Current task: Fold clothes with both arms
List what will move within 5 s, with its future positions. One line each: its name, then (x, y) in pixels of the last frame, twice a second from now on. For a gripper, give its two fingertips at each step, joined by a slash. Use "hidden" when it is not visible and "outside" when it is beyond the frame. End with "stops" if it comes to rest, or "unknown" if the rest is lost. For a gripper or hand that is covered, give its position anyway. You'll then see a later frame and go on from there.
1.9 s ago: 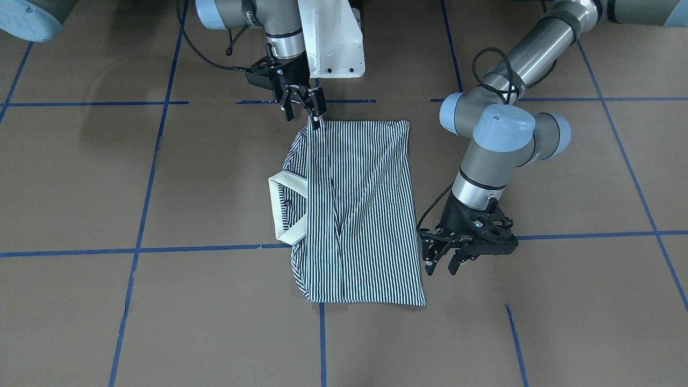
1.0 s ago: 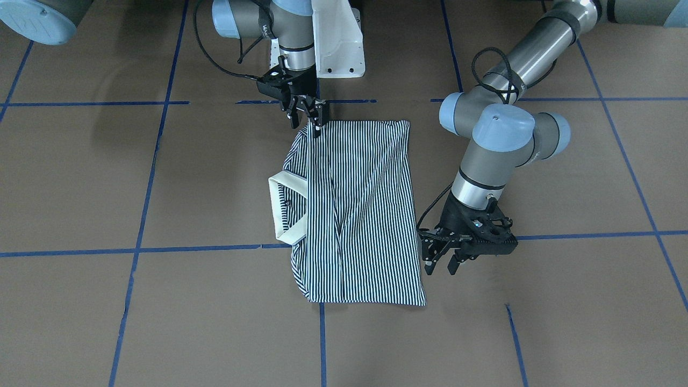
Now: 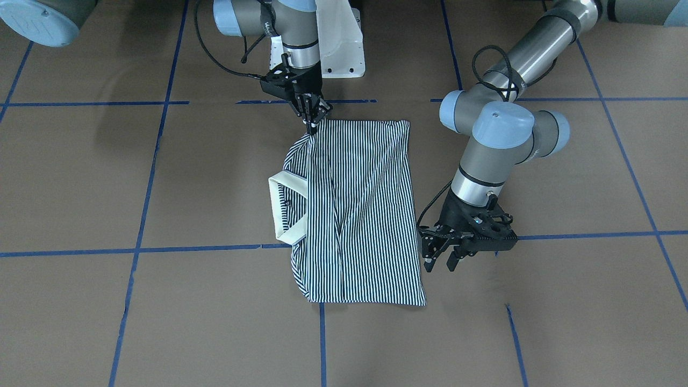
striped shirt with white collar: (350, 213) (350, 211) (350, 209) (349, 209) (349, 208) (347, 206) (347, 206) (347, 205) (346, 205) (341, 193) (334, 176)
robot's left gripper: (448, 271)/(427, 272) (435, 240)/(415, 240) (425, 166)/(408, 167) (413, 133)/(397, 136) (405, 126)/(392, 128) (398, 126)/(394, 127) (397, 124)/(391, 125) (390, 120)/(383, 122) (383, 118)/(383, 118) (383, 108)/(383, 108) (385, 87)/(384, 87)
robot's right gripper: (314, 133)/(313, 133) (304, 127)/(303, 127) (299, 122)/(299, 122) (298, 123)/(297, 122) (297, 122)/(297, 122) (295, 120)/(294, 120) (294, 120)/(294, 120) (294, 120)/(294, 120) (294, 120)/(294, 120) (294, 114)/(293, 114) (283, 84)/(283, 84)

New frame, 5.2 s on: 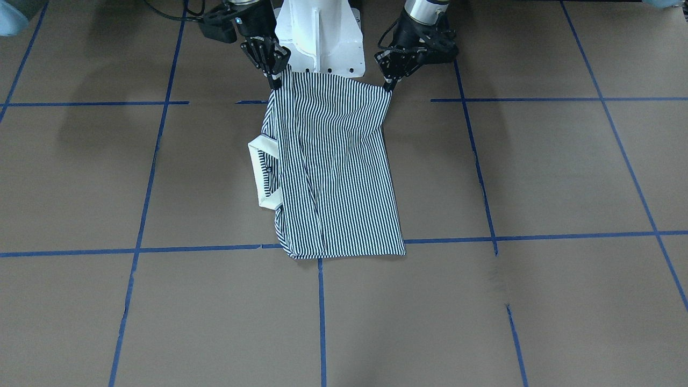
striped shirt with white collar: (331, 168) (334, 185) (337, 206) (336, 211) stops
robot's left gripper: (386, 93)/(386, 93) (390, 144)/(390, 144) (405, 193)/(405, 193) (406, 247)/(405, 247) (427, 274)/(408, 276) (385, 240)/(381, 240) (357, 226)/(357, 226) (369, 253)/(369, 253) (400, 295)/(400, 295) (450, 291)/(450, 291) (471, 273)/(471, 273)
robot's right gripper: (278, 88)/(278, 88) (279, 153)/(279, 153) (286, 210)/(286, 209) (287, 263)/(283, 259) (285, 300)/(261, 275) (280, 260)/(253, 238) (264, 238)/(237, 218) (257, 236)/(231, 216) (270, 225)/(243, 207) (304, 199)/(280, 188) (304, 203)/(303, 202)

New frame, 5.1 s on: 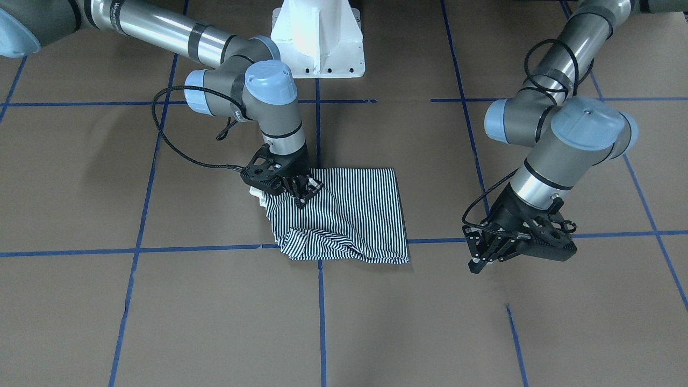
robot's left gripper: (472, 273)/(472, 273) (474, 271)/(474, 271) (479, 268)/(479, 268) (492, 261)/(492, 261) (570, 251)/(569, 251) outside outside outside outside outside outside
robot's right gripper: (303, 206)/(303, 206) (306, 242)/(306, 242) (296, 280)/(296, 280) (254, 301)/(254, 301) (127, 284)/(127, 284) outside outside outside outside outside outside

